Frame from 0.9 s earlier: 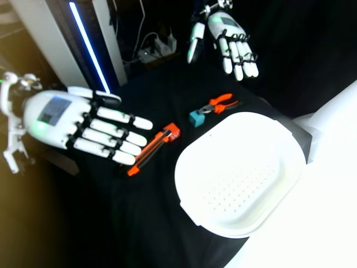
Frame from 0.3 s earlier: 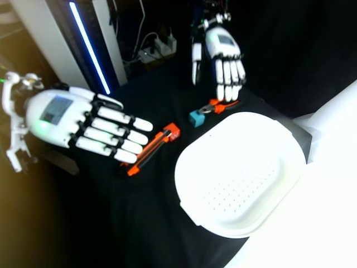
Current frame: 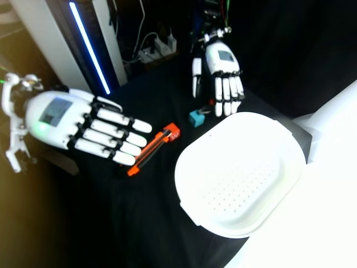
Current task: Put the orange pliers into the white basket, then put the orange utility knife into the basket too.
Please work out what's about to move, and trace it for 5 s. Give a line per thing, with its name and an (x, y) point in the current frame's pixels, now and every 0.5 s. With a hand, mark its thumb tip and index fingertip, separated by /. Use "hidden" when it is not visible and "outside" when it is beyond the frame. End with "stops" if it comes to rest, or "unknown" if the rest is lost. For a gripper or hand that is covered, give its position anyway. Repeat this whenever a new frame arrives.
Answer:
orange pliers: (219, 105) (220, 94) (230, 70) (232, 108) (234, 147) (236, 163) (237, 163) (232, 161) (226, 160) stops
orange and black utility knife: (144, 154) (144, 154) (144, 154) (144, 154) (144, 154) (144, 154) (143, 153) (138, 146) (133, 139) (148, 119) (183, 143)
white basket: (240, 175) (240, 175) (240, 175) (240, 174) (239, 173) (239, 173) (238, 172) (232, 169) (225, 167) stops
left robot hand: (122, 110)/(151, 130) (120, 111)/(150, 130) (122, 110)/(152, 129) (122, 112)/(152, 130) (123, 114)/(152, 132) (126, 119)/(155, 138) (133, 124)/(160, 145) (145, 123)/(158, 142) (158, 121)/(157, 139) (185, 101)/(180, 117) (202, 129)/(209, 138)
right robot hand: (195, 97)/(218, 116) (199, 106)/(213, 109) (213, 91)/(226, 87) (209, 115)/(233, 128) (205, 138)/(240, 169) (213, 118)/(251, 145) (225, 79)/(261, 91) (226, 74)/(260, 83) (227, 69)/(260, 76) (225, 67)/(258, 72) (223, 66)/(260, 70)

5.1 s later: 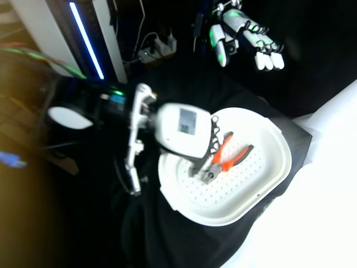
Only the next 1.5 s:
orange and black utility knife: (191, 151) (197, 165) stops
left robot hand: (205, 137)/(214, 144) (226, 133)/(251, 142) (191, 94)/(196, 110) (170, 70)/(162, 90)
right robot hand: (223, 66)/(261, 69) (223, 65)/(261, 69) (224, 53)/(270, 46) (225, 46)/(275, 33)

